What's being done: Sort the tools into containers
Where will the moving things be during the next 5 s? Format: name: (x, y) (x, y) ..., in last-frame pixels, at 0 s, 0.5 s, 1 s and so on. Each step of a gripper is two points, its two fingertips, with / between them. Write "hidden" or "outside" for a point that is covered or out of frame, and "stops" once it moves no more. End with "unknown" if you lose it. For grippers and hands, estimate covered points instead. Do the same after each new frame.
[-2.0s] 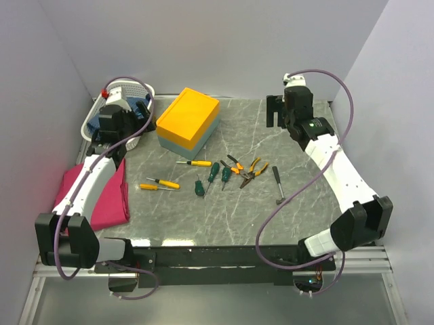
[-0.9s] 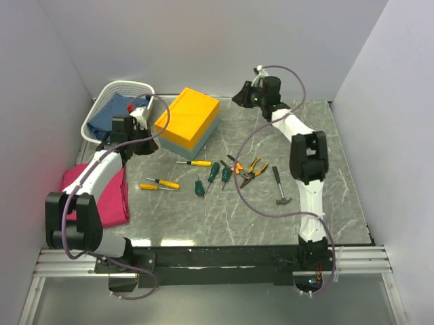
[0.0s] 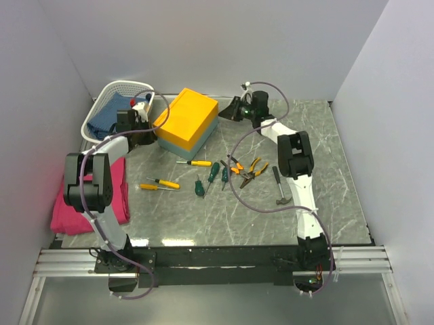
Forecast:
yellow and teal drawer box: (187, 123) (193, 117) (193, 117) (191, 116) (194, 116) (202, 116) (210, 116) stops
robot's left gripper: (157, 138)/(157, 138) (162, 125)/(162, 125) (161, 126)/(161, 126) (157, 120)/(157, 120) (166, 110)/(166, 110) (177, 108)/(177, 108) (165, 104)/(175, 103) (157, 90)/(159, 90) (179, 106)/(179, 106) (196, 118)/(196, 118) (195, 115)/(195, 115)
robot's right gripper: (218, 114)/(219, 115) (223, 103)/(224, 103) (232, 93)/(233, 93) (215, 109)/(215, 109) (223, 120)/(223, 120) (232, 125)/(233, 125) (236, 124)/(238, 124) (249, 109)/(255, 115) (240, 108)/(245, 114) (235, 107)/(238, 112) (235, 107)/(236, 109)

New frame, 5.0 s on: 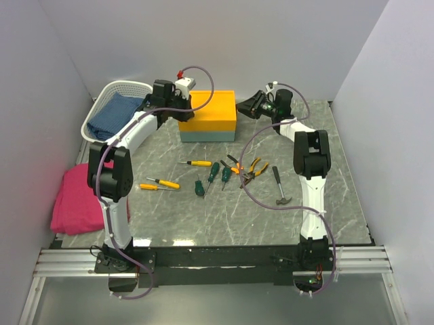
clear plastic drawer: hidden (239, 112) (247, 113) stops
robot's left gripper: (194, 115)/(194, 115) (192, 114)/(192, 114) (190, 113)/(190, 113) (187, 101)/(195, 103) (165, 112)/(180, 114) (125, 137)/(142, 135) (111, 140)/(131, 137) (108, 148)/(129, 143) (111, 149)/(130, 142) (129, 136)/(145, 132) (135, 127)/(150, 126)
robot's right gripper: (235, 107)/(236, 109) (253, 108)/(253, 108) (264, 109)/(265, 109) (276, 96)/(280, 98) (237, 156)/(240, 146) (203, 168)/(207, 158) (195, 172)/(203, 164) (192, 190)/(204, 185) (196, 190)/(203, 187) (203, 142)/(210, 138) (238, 107)/(245, 106)

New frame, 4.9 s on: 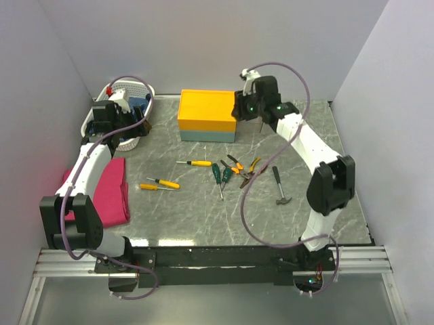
stubby green screwdriver with orange cap: (226, 177) (226, 177) (226, 177) (226, 177) (226, 177) (226, 177) (225, 177) (226, 164) (235, 122) (242, 97) hidden
robot's left gripper: (135, 128)/(150, 126) (137, 127)/(152, 127) (139, 130)/(154, 130) (140, 128)/(155, 127) (141, 134)/(155, 134) (140, 140)/(155, 140) (138, 143)/(153, 143) (138, 140)/(153, 140) (146, 136)/(159, 135) (146, 131)/(159, 129) (143, 129)/(157, 128)
robot's right gripper: (232, 114)/(240, 112) (239, 103)/(246, 101) (241, 116)/(248, 114) (236, 119)/(251, 107) (233, 180)/(226, 167) (231, 183)/(222, 173) (230, 181)/(224, 175) (231, 178)/(226, 172) (239, 108)/(244, 103) (242, 107)/(249, 106) (219, 109)/(234, 100)

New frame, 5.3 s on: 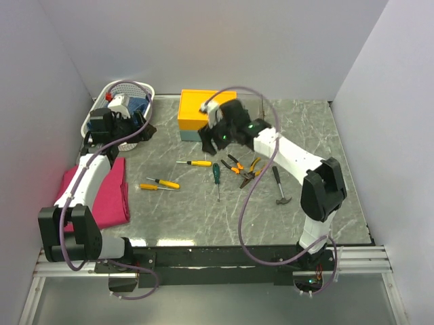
long green screwdriver: (217, 179) (212, 177) (204, 188) (202, 199) (204, 205) (204, 205) (201, 179) (213, 118) (243, 87) (248, 95) (250, 106)
yellow screwdriver with black collar: (195, 163) (191, 161) (177, 156) (166, 153) (159, 152) (154, 151) stops
robot's left gripper: (141, 130)/(155, 129) (125, 128)/(141, 127) (116, 133)/(132, 130) (118, 135)/(134, 132) (113, 139)/(130, 135) (112, 139)/(127, 134) (128, 136)/(141, 133) (141, 126)/(156, 126) stops
robot's right gripper: (204, 150)/(215, 140) (203, 173)/(216, 167) (206, 175)/(216, 171) (199, 185)/(204, 171) (204, 207)/(196, 191) (202, 211)/(199, 205) (190, 179)/(190, 176) (216, 103)/(218, 100) (239, 87)/(243, 87) (247, 92)/(250, 92) (240, 96)/(252, 95)

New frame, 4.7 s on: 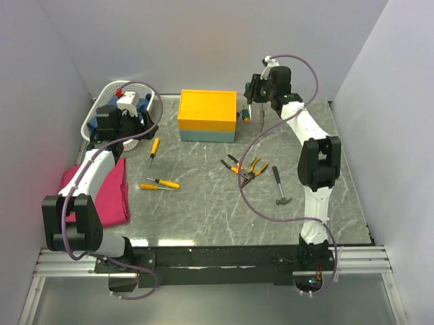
long green screwdriver: (249, 99) (252, 113) (252, 113) (252, 113) (252, 113) (252, 113) (252, 113) (252, 113) (252, 113) hidden hidden
yellow screwdriver with black collar: (165, 183) (165, 183) (165, 183) (165, 183) (163, 182) (174, 176) (202, 132) (236, 102) (256, 113) hidden hidden
robot's left gripper: (143, 125)/(158, 127) (134, 120)/(150, 120) (121, 125)/(138, 123) (117, 132)/(134, 129) (116, 137)/(133, 133) (119, 136)/(136, 133) (128, 133)/(141, 129) (131, 126)/(144, 120) (132, 126)/(145, 121) (146, 142)/(157, 140) (151, 144)/(160, 143)
robot's right gripper: (244, 94)/(251, 94) (218, 112)/(228, 106) (172, 176)/(175, 165) (164, 185)/(167, 173) (169, 188)/(173, 179) (178, 186)/(178, 184) (209, 132)/(211, 130) (243, 105)/(245, 104) (238, 112)/(253, 108) (207, 118)/(222, 109) (212, 132)/(225, 123)

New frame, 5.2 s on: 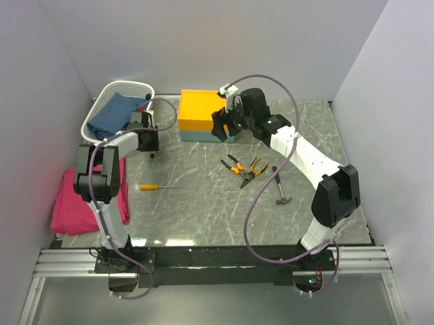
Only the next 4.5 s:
yellow screwdriver with black collar: (154, 151) (159, 154) (172, 132) (182, 131) (198, 123) (225, 106) (244, 94) (252, 104) hidden hidden
robot's left gripper: (152, 149)/(158, 149) (160, 160)/(161, 160) (175, 133)/(175, 133) (185, 134)/(185, 134) (187, 130)/(187, 130) (181, 135)/(190, 138) (181, 136)/(190, 139) (181, 136)/(190, 140) (178, 137)/(187, 140) (123, 125)/(142, 119)
robot's right gripper: (213, 132)/(226, 121) (203, 130)/(216, 122) (189, 127)/(196, 125) (182, 119)/(187, 118) (183, 123)/(183, 123) (214, 103)/(215, 103) (242, 86)/(245, 85) (252, 93)/(255, 92) (239, 109)/(254, 100) (192, 151)/(197, 135)

